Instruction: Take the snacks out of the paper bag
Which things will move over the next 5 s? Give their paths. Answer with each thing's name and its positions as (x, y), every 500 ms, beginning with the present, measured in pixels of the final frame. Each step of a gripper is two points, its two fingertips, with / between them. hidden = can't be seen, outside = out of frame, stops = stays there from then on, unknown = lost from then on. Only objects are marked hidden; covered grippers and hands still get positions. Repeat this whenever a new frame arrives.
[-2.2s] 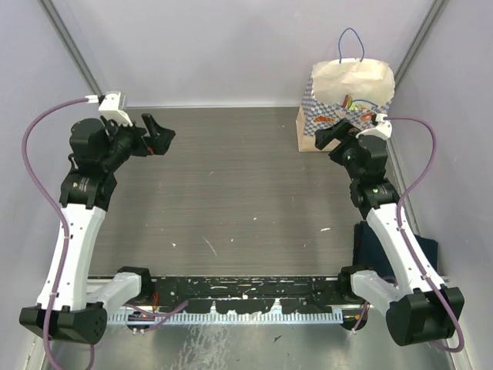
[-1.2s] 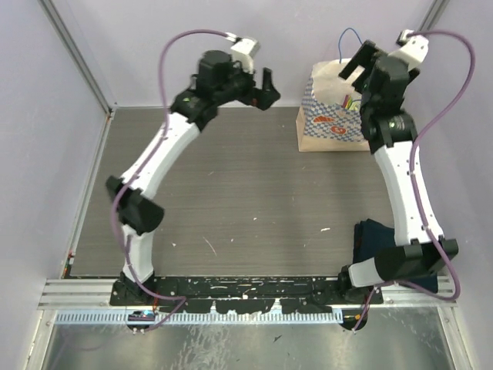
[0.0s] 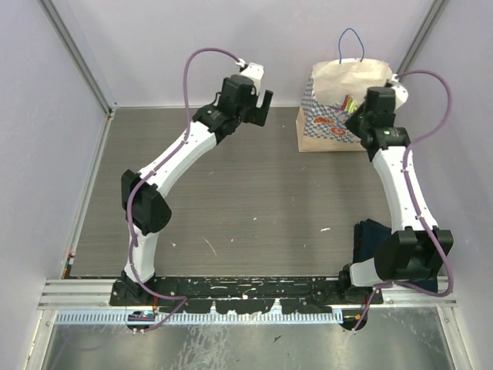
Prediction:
checkered paper bag: (344, 106) (344, 106) (340, 112) (340, 113) (340, 113) (334, 113) (313, 119) (291, 133) (284, 139) (281, 143) (280, 143)
purple snack packet: hidden hidden hidden (331, 113) (331, 113) (325, 115) (308, 121) (294, 129) hidden hidden (262, 146)
robot's left gripper: (235, 104)/(262, 112) (199, 100)/(226, 102) (237, 99)/(262, 97) (277, 99)/(304, 97) (280, 89)/(301, 85) (283, 104)/(283, 104) (258, 134)/(258, 134) (213, 154)/(234, 147) (200, 116)/(215, 124) (203, 126)/(216, 134) (164, 114)/(188, 110)
robot's right gripper: (349, 121)/(350, 121) (290, 119)/(290, 120) (302, 94)/(330, 104) (374, 61)/(401, 79) (376, 60)/(398, 70) (375, 70)/(376, 70) (313, 74)/(313, 74) (267, 109)/(267, 109) (247, 134)/(247, 134) (242, 143)/(242, 143) (250, 143)/(251, 143)

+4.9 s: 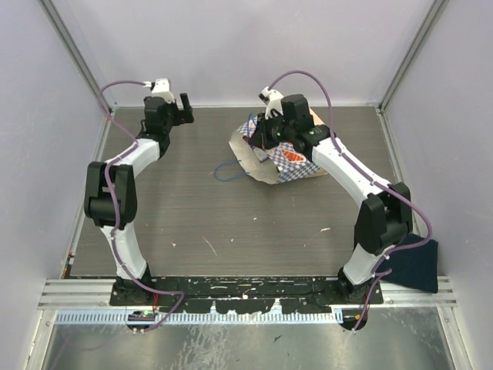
robot's left gripper: (168, 110)/(191, 108) (163, 115)/(188, 109) (210, 168)/(233, 174) (194, 167)/(219, 169) (190, 176)/(215, 176) (191, 176)/(216, 177) (192, 176)/(216, 177) (192, 177)/(216, 177) (181, 173)/(206, 171) (162, 184)/(184, 174) (165, 186)/(186, 176)
robot's right gripper: (249, 142)/(250, 142) (248, 149)/(263, 145) (254, 146)/(275, 141) (253, 125)/(276, 127) (264, 124)/(285, 130) (269, 125)/(286, 128) (276, 126)/(290, 128) (278, 128)/(292, 130) (246, 144)/(269, 141) (207, 165)/(229, 156) (204, 172)/(224, 164)

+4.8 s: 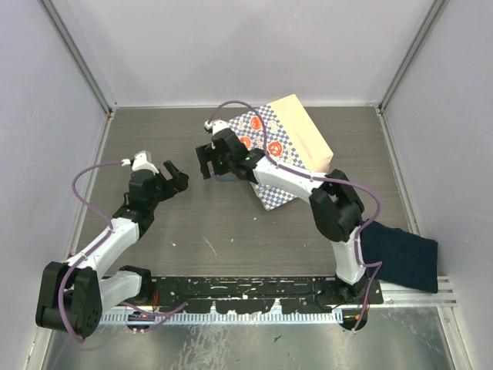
purple snack packet: hidden hidden hidden hidden hidden (253, 146) (253, 146) (255, 150) (245, 155) (226, 164) (207, 177)
robot's left gripper: (165, 186)/(186, 176) (166, 186)/(186, 176) (202, 178)/(220, 170) (245, 161)/(256, 150) (251, 161)/(261, 150) (245, 165)/(256, 154) (250, 164)/(259, 155) (258, 166)/(260, 164) (253, 165)/(253, 165) (230, 166)/(230, 166) (182, 174)/(183, 173)
robot's right gripper: (203, 170)/(224, 162) (215, 167)/(216, 167) (238, 138)/(238, 138) (259, 136)/(260, 136) (264, 137)/(264, 137) (267, 137)/(267, 137) (267, 139)/(267, 139) (268, 139)/(268, 139) stops

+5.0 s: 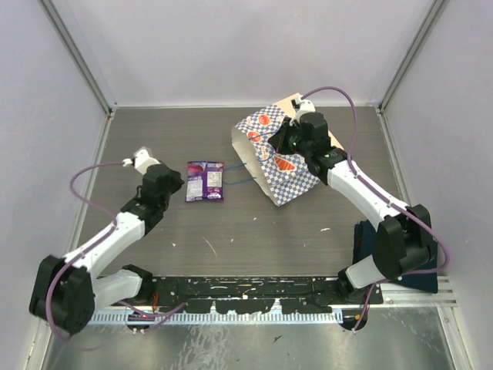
purple snack packet: (205, 181) (203, 183) (203, 183) (203, 183) (203, 183) (200, 184) (190, 184) (179, 195) (163, 209) (158, 214) (151, 215)
robot's left gripper: (177, 173)/(177, 173) (144, 176)/(149, 172) (160, 190)/(182, 179) (177, 192)/(195, 183) (189, 183)/(196, 179) (191, 183)/(192, 183) (183, 180)/(183, 180) (169, 188)/(169, 188) (149, 199)/(149, 198) (141, 204)/(141, 204) (134, 205)/(134, 205)

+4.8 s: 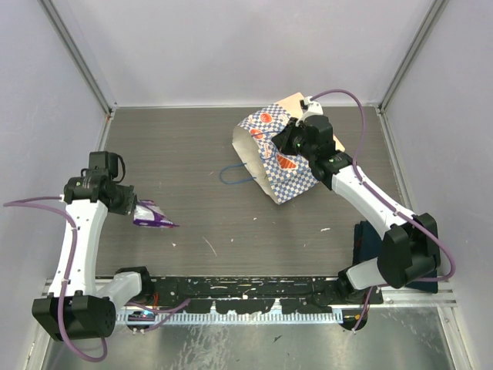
purple snack packet: (153, 215) (148, 215) (141, 214) (140, 215) (146, 203) (150, 197) (151, 196) (152, 189) (153, 182) stops
robot's left gripper: (135, 205)/(135, 205) (130, 205)/(130, 204) (118, 205)/(118, 205) (129, 205)/(130, 205) (133, 196)/(133, 195) (136, 189)/(136, 189) (137, 190)/(142, 185) (138, 181)/(156, 166) (146, 177)/(169, 164) (154, 188)/(179, 180) (155, 176)/(176, 172)

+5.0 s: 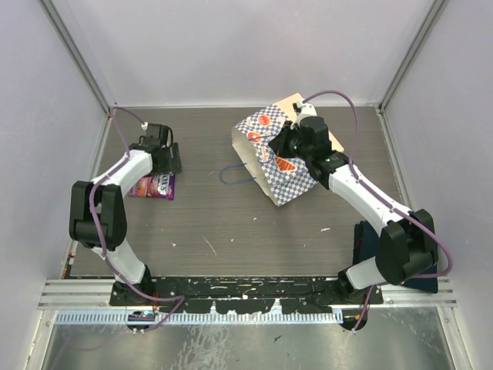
purple snack packet: (153, 182) (158, 173) (166, 153) (167, 150) (168, 150) (173, 149) (152, 154) (152, 153) (152, 152) (149, 149) (148, 143)
robot's left gripper: (155, 175)/(176, 172) (163, 169)/(182, 161) (171, 143)/(181, 128) (146, 129)/(169, 123) (155, 138)/(176, 147) (156, 139)/(179, 142) (120, 166)/(139, 152) (133, 144)/(158, 142) (142, 142)/(166, 145) (141, 134)/(163, 138) (147, 131)/(165, 134)
robot's right gripper: (271, 143)/(272, 143) (273, 142)/(273, 142) (272, 139)/(273, 139) (268, 139)/(268, 139) (262, 143)/(263, 143) (262, 143)/(262, 143) (262, 143)/(262, 143) (260, 144)/(261, 144) stops

